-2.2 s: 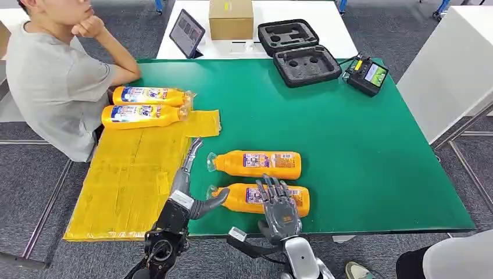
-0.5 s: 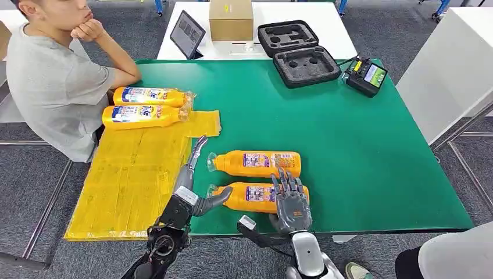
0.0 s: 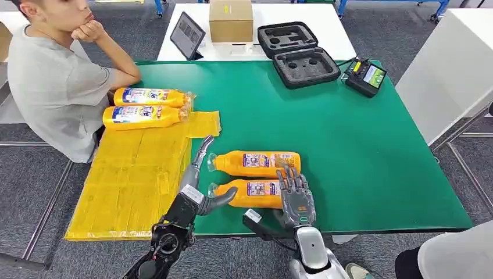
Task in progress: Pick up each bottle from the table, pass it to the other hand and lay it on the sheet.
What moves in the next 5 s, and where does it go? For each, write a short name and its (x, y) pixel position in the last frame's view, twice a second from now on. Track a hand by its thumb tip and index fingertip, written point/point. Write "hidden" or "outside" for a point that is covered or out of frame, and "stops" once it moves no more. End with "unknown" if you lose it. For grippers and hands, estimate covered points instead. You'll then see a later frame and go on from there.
orange detergent bottle: (261, 194) (261, 190) (258, 188) (253, 185) (258, 183) (267, 179) (266, 176) (263, 172) (259, 169) (254, 164) (249, 160)
left robot hand: (236, 188)/(212, 136) (238, 187)/(215, 134) (237, 183)/(213, 132) (230, 174)/(198, 127) (223, 166)/(184, 123) (228, 171)/(192, 130) (236, 176)/(203, 140) (245, 181)/(213, 150) (253, 186)/(224, 161) (245, 174)/(225, 157) (234, 163)/(222, 153)
right robot hand: (275, 213)/(278, 170) (278, 207)/(278, 175) (277, 207)/(275, 174) (276, 208)/(270, 175) (280, 211)/(275, 176) (283, 211)/(285, 175) (279, 207)/(284, 172) (274, 201)/(280, 168) (268, 195)/(277, 163) (261, 190)/(270, 159) (256, 188)/(265, 158)
human hand on the left: (79, 30)/(72, 35) (80, 30)/(74, 35) (79, 30)/(73, 36) (77, 30)/(71, 35) (77, 27)/(73, 30) (80, 19)/(83, 11) (80, 17)/(85, 8) stops

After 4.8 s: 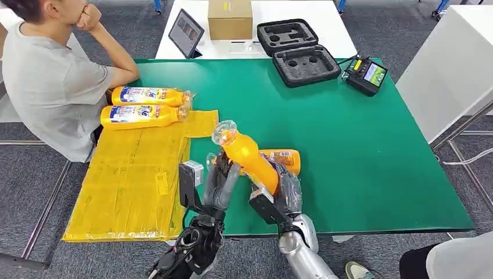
orange detergent bottle: (250, 160) (248, 161) (246, 162) (243, 159) (239, 163) (234, 165) (230, 166) (227, 166) (225, 168) (227, 171) (221, 170)
left robot hand: (237, 165)/(224, 153) (228, 160)/(219, 154) (232, 158)/(217, 153) (253, 165)/(217, 151) (253, 172)/(212, 155) (253, 173)/(215, 153) (254, 171)/(223, 147) (252, 170)/(228, 144) (249, 172)/(223, 148) (251, 177)/(222, 150) (230, 181)/(217, 148)
right robot hand: (257, 187)/(265, 156) (255, 189)/(266, 160) (253, 190)/(267, 163) (252, 190)/(265, 163) (250, 192)/(257, 162) (248, 195)/(253, 162) (246, 197)/(249, 160) (243, 198)/(246, 156) (239, 201)/(245, 153) (233, 205)/(249, 162) (225, 213)/(247, 170)
human hand on the left: (80, 17)/(85, 7) (80, 17)/(85, 7) (80, 17)/(85, 8) (80, 17)/(85, 8) (79, 18)/(84, 9) (79, 18)/(83, 9) (79, 18)/(80, 15) (77, 22)/(73, 28) (75, 26)/(68, 33) stops

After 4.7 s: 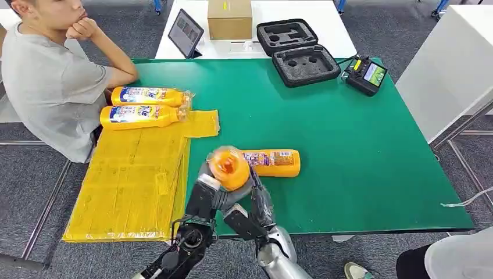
orange detergent bottle: (230, 172) (215, 169) (197, 163) (173, 151) (161, 143) (161, 140) (154, 140) (150, 146) (152, 152) stops
white handheld controller: hidden hidden hidden hidden (463, 199) (421, 209) (387, 207) (373, 206) (364, 205) (356, 208) (356, 207)
left robot hand: (253, 179)/(223, 150) (215, 182)/(213, 146) (188, 179)/(199, 140) (176, 167)/(179, 130) (171, 159)/(169, 123) (172, 155)/(170, 120) (166, 153)/(164, 120) (162, 157)/(159, 126) (163, 162)/(158, 132) (164, 164)/(156, 133) (164, 164)/(152, 134)
right robot hand: (230, 207)/(251, 167) (223, 217)/(244, 172) (216, 221)/(238, 172) (211, 216)/(236, 166) (208, 213)/(235, 162) (210, 212)/(236, 162) (210, 213)/(236, 162) (209, 214)/(234, 163) (209, 215)/(234, 164) (208, 215)/(232, 164) (206, 216)/(228, 165)
human hand on the right: outside outside outside outside (458, 158)/(425, 173) (405, 161)/(374, 177) (372, 165)/(343, 180) (361, 167)/(333, 180) (352, 169)/(324, 180) (345, 173)/(318, 182) (345, 172)/(318, 181)

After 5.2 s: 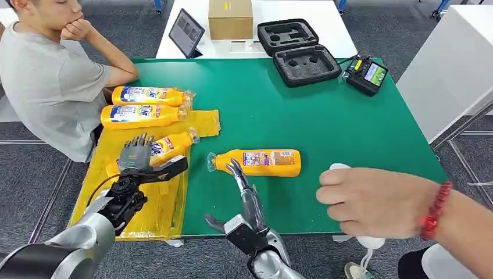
orange detergent bottle: (151, 156) (151, 156) (151, 156) (150, 157) (150, 157) (141, 146) (136, 139) stops
white handheld controller: (357, 205) (470, 193) hidden hidden hidden hidden hidden (488, 71) (475, 81) (458, 89) (447, 97)
left robot hand: (163, 165)/(152, 136) (164, 165)/(153, 136) (188, 160)/(177, 134) (211, 156)/(201, 133) (223, 170)/(206, 131) (231, 183)/(200, 135) (233, 186)/(200, 135) (234, 178)/(200, 126) (237, 169)/(202, 116) (239, 166)/(203, 112) (242, 167)/(205, 112)
right robot hand: (206, 217)/(227, 165) (205, 217)/(226, 166) (208, 219)/(230, 168) (212, 221)/(233, 171) (226, 215)/(244, 168) (259, 199)/(281, 156) (293, 183)/(313, 143) (305, 180)/(313, 139) (291, 182)/(289, 143) (279, 181)/(274, 141) (272, 180)/(269, 140)
human hand on the left: (68, 28)/(61, 35) (68, 28)/(61, 35) (60, 26)/(54, 32) (53, 24)/(46, 29) (100, 96)/(103, 107) (125, 106)/(132, 116) (40, 8)/(36, 2) (63, 15)/(62, 9) (80, 19)/(82, 12) (85, 21)/(83, 23) (83, 23)/(78, 29)
human hand on the right: (347, 170)/(320, 179) (458, 148)/(426, 154) outside outside outside outside outside (492, 79)/(482, 52) (475, 90)/(458, 67) (458, 98)/(436, 78) (447, 106)/(425, 89)

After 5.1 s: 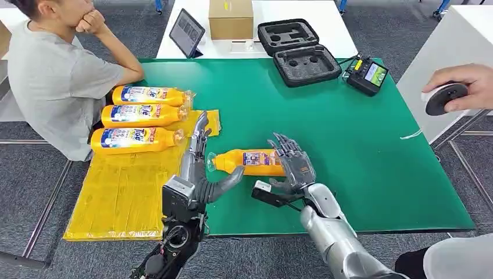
orange detergent bottle: (256, 163) (256, 163) (256, 163) (256, 163) (256, 163) (256, 162) (255, 160) (253, 155) (252, 152) (257, 149) (256, 148)
white handheld controller: (445, 99) (436, 102) (428, 105) (422, 108) (415, 113) (412, 112) (413, 109) (418, 105) (425, 99) (440, 93) (449, 99)
left robot hand: (243, 167)/(206, 112) (242, 167)/(205, 112) (242, 166)/(205, 112) (243, 167)/(206, 112) (243, 167)/(206, 113) (244, 166)/(207, 113) (243, 165)/(207, 112) (241, 163)/(203, 112) (240, 161)/(201, 110) (222, 152)/(178, 110) (226, 164)/(190, 138)
right robot hand: (270, 180)/(268, 140) (270, 184)/(269, 144) (271, 185)/(270, 146) (271, 185)/(271, 146) (271, 185)/(271, 146) (272, 181)/(272, 148) (272, 177)/(272, 148) stops
human hand on the right: (445, 108)/(423, 91) (435, 111)/(414, 95) (428, 115)/(408, 99) (422, 118)/(401, 103) (414, 122)/(396, 110) (412, 116)/(394, 109) (413, 110)/(395, 107) (417, 102)/(400, 102) (423, 94)/(404, 97) (442, 86)/(421, 89) (454, 92)/(428, 94)

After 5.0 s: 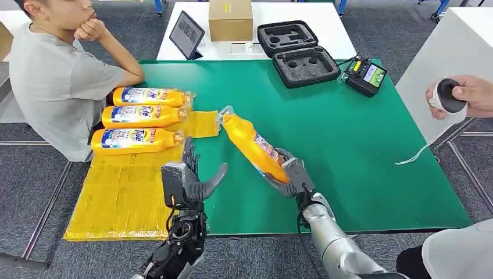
orange detergent bottle: (256, 148) (245, 153) (233, 158) (223, 162) (217, 166) (212, 165) (207, 160) (204, 151) (194, 147) (174, 145) (164, 146)
white handheld controller: (449, 99) (454, 117) (459, 130) (468, 138) (480, 153) (481, 163) (480, 164) (480, 164) (479, 163) (484, 211) (480, 245)
left robot hand: (226, 164)/(190, 138) (231, 169)/(197, 143) (233, 168)/(201, 148) (233, 166)/(201, 149) (233, 168)/(201, 148) (230, 167)/(201, 145) (226, 161)/(198, 140) (211, 162)/(196, 128) (190, 168)/(194, 125) (177, 162)/(179, 124) (174, 161)/(172, 127)
right robot hand: (265, 175)/(276, 149) (257, 180)/(267, 153) (249, 186)/(257, 157) (240, 191)/(248, 161) (236, 195)/(241, 163) (233, 199)/(234, 163) (230, 205)/(232, 163) (227, 213)/(229, 171) (225, 220)/(228, 177) (223, 223)/(228, 176) (223, 213)/(233, 165)
human hand on the right: (454, 92)/(428, 94) (460, 111)/(431, 110) (466, 127)/(434, 122) (478, 138)/(442, 127) (489, 150)/(454, 137) (492, 153)/(457, 145) (491, 152)/(456, 147) (491, 151)/(455, 148) (491, 151)/(454, 148) outside (473, 244)/(488, 210)

